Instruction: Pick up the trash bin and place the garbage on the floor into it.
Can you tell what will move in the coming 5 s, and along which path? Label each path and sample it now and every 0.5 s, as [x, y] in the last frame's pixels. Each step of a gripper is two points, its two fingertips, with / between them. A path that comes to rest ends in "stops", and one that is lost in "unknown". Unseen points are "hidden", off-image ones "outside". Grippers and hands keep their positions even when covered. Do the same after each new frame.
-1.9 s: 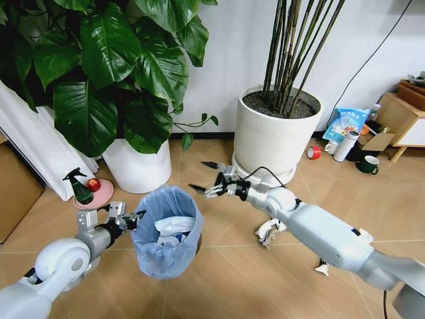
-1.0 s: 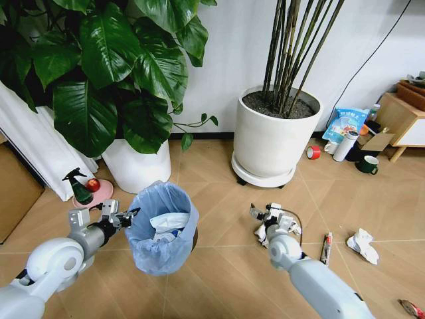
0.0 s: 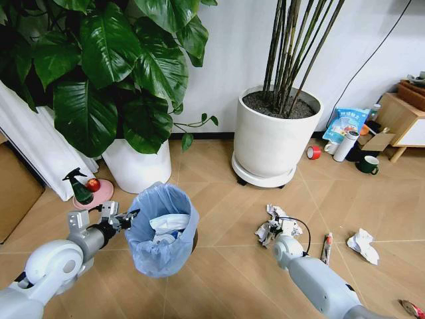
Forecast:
trash bin with blue liner: [162, 230] [161, 229] [161, 228] [161, 227] [161, 224] [163, 223] [174, 219] [175, 213] [173, 211] stops
large stained crumpled paper: [274, 225] [273, 225] [272, 225] [268, 215] [261, 200] [248, 174] [214, 146] [192, 142] [174, 152] [172, 167] [169, 175]
robot's left gripper: [136, 211]/[136, 211] [137, 212]/[137, 212] [136, 210]/[136, 210] [135, 209]/[135, 209] [133, 208]/[133, 208] [138, 204]/[138, 204] [150, 199]/[150, 199] [152, 193]/[152, 193] [148, 191]/[149, 191] [147, 190]/[147, 190] [151, 191]/[151, 191]
robot's right gripper: [288, 225]/[268, 221] [283, 223]/[264, 220] [276, 222]/[266, 220] [272, 220]/[272, 220] [277, 214]/[277, 214] [253, 166]/[252, 166] [223, 138]/[222, 138] [199, 139]/[199, 140] [179, 149]/[179, 149] [171, 168]/[171, 168] [160, 164]/[160, 164]

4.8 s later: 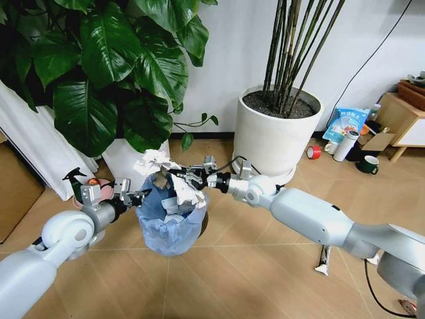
trash bin with blue liner: [172, 210] [175, 211] [172, 211] [170, 211] [165, 211] stops
large stained crumpled paper: [170, 176] [168, 173] [168, 186] [168, 207] [161, 212] stops
long snack wrapper: [325, 254] [325, 254] [325, 254] [325, 254] [325, 254] [325, 254] [325, 254] [325, 254] [325, 254] [318, 243] [309, 230]
robot's left gripper: [148, 190]/[148, 190] [152, 191]/[152, 191] [149, 191]/[149, 191] [147, 191]/[147, 191] [141, 191]/[141, 191] [136, 191]/[136, 191] stops
robot's right gripper: [170, 170]/[170, 170] [165, 164]/[165, 164] [175, 180]/[175, 180] [178, 182]/[176, 193] [215, 139]/[202, 150] [279, 191]/[261, 190] [325, 234]/[304, 228] [331, 258]/[309, 249] [330, 266]/[310, 257] [322, 262]/[314, 258] [314, 249]/[314, 249]

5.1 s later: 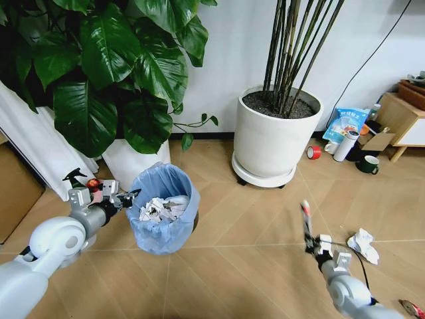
trash bin with blue liner: [163, 209] [167, 211] [175, 219] [179, 216] [178, 211] [172, 208] [162, 211] [154, 218] [154, 224] stops
large stained crumpled paper: [160, 210] [163, 213] [171, 220] [175, 218] [174, 213] [168, 210] [157, 215] [150, 223] [149, 229] stops
long snack wrapper: [307, 227] [232, 163] [190, 151] [170, 162] [170, 176] [174, 196] [164, 203] [156, 210] [155, 216] stops
red wrapper: [414, 310] hidden [414, 310] [414, 310] [414, 310] [414, 310] [414, 310] [414, 310] [407, 312] [385, 314] [353, 315]
white crumpled tissue: [363, 246] [363, 246] hidden [363, 246] [363, 246] [363, 246] [363, 246] [363, 246] [358, 247] [339, 248] [314, 250]
robot's left gripper: [137, 190]/[137, 190] [142, 192]/[142, 192] [155, 201]/[155, 201] [158, 194]/[158, 194] [156, 190]/[156, 190] [153, 188]/[153, 188] [137, 186]/[137, 186] [122, 206]/[122, 206] [127, 208]/[127, 208] stops
robot's right gripper: [308, 238]/[308, 238] [240, 184]/[240, 184] [192, 166]/[191, 166] [179, 181]/[179, 182] [180, 183]/[179, 187] [186, 177]/[183, 192] [271, 178]/[254, 185] [319, 214]/[298, 217] [328, 227]/[306, 228] [325, 228]/[304, 229] [324, 229]/[303, 230]

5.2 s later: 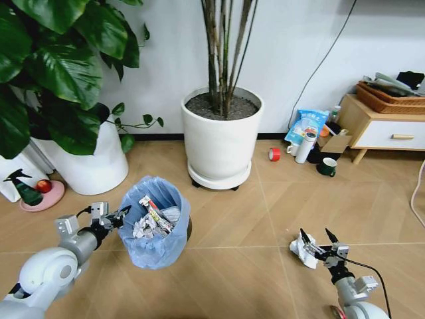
trash bin with blue liner: [155, 223] [153, 217] [155, 211] [151, 211] [151, 212] [156, 215] [177, 211] [186, 205] [196, 198] stops
large stained crumpled paper: [151, 227] [149, 222] [150, 215] [147, 216] [146, 217] [151, 219] [172, 215] [180, 209] [190, 201] stops
long snack wrapper: [157, 215] [155, 209] [156, 203] [153, 203] [153, 204] [158, 207] [179, 204] [187, 199] [197, 191] [196, 192] [194, 192]
red wrapper: [341, 316] [337, 316] [337, 316] [337, 316] [338, 316] [336, 303] [286, 205] [240, 164] [209, 163] [204, 185] [198, 207]
robot's left gripper: [128, 207]/[128, 207] [127, 202]/[127, 202] [129, 196]/[129, 196] [125, 196]/[126, 196] [125, 198]/[125, 198] [130, 198]/[130, 198] [152, 193]/[152, 193] [163, 187]/[163, 187] [173, 180]/[173, 180] [176, 179]/[176, 179] [171, 180]/[171, 180]
robot's right gripper: [324, 229]/[303, 230] [348, 277]/[323, 283] [362, 315]/outside [353, 318]/outside [340, 318]/[332, 318] [331, 300]/[328, 301] [285, 206]/[283, 208] [235, 158]/[234, 161] [204, 157]/[203, 160] [203, 168]/[199, 176] [249, 161]/[232, 167]

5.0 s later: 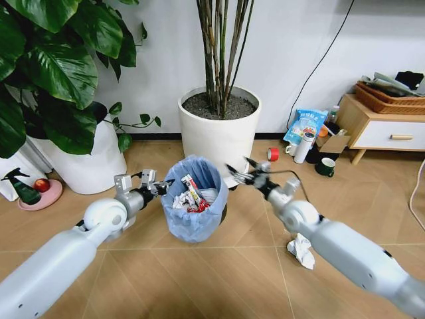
trash bin with blue liner: [195, 199] [185, 201] [180, 203] [180, 202] [180, 203] [184, 209] [187, 209] [188, 207] [185, 206] [159, 205] [139, 219]
large stained crumpled paper: [188, 202] [178, 205] [173, 207] [173, 206] [174, 207] [178, 212] [180, 213] [181, 210] [177, 211] [153, 211] [133, 227]
long snack wrapper: [194, 192] [184, 194] [179, 195] [179, 195] [180, 196] [184, 201] [187, 202] [188, 200] [184, 197] [157, 196] [138, 210]
red wrapper: [198, 207] [189, 210] [184, 211] [184, 210] [186, 211] [189, 216] [191, 217] [192, 214] [187, 215] [163, 215] [145, 230]
white crumpled tissue: [301, 250] [301, 250] [301, 250] [300, 249] [300, 245] [258, 194] [217, 175] [191, 186] [191, 200] [166, 199] [147, 212]
robot's left gripper: [171, 180]/[171, 180] [160, 183]/[160, 183] [155, 185]/[155, 185] [155, 184]/[155, 184] [156, 185]/[156, 185] [160, 192]/[160, 192] [164, 193]/[165, 193] [165, 187]/[165, 187] [166, 187]/[166, 187] [133, 189]/[133, 189] [103, 209]/[103, 209]
robot's right gripper: [249, 161]/[232, 167] [303, 216]/[282, 212] [314, 235]/[293, 231] [304, 234]/[292, 232] [298, 232]/[298, 232] [261, 181]/[261, 181] [205, 145]/[205, 145] [185, 171]/[185, 172] [193, 162]/[189, 171] [300, 176]/[281, 176] [338, 198]/[315, 198]

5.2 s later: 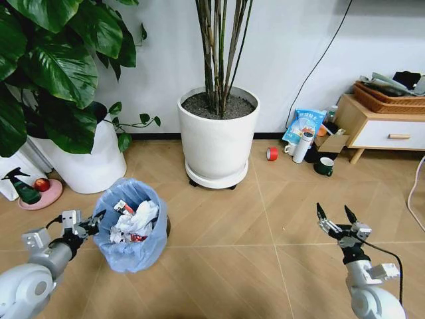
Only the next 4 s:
trash bin with blue liner: [131, 225] [129, 222] [127, 219] [124, 216] [121, 215] stops
large stained crumpled paper: [125, 233] [122, 230] [120, 228] [118, 225] [115, 224] stops
long snack wrapper: [130, 215] [128, 212] [125, 210] [123, 207] [121, 206] stops
red wrapper: [137, 237] [135, 233] [132, 230] [129, 227] [127, 226] stops
white crumpled tissue: [139, 218] [136, 215] [134, 212] [131, 209] [129, 208] stops
robot's left gripper: [102, 212]/[102, 212] [100, 210]/[100, 210] [97, 205]/[97, 205] [95, 203]/[96, 203] [93, 203]/[93, 203] stops
robot's right gripper: [343, 205]/[319, 204] [340, 209]/[317, 208] [335, 210]/[313, 208] [332, 210]/[310, 209] stops

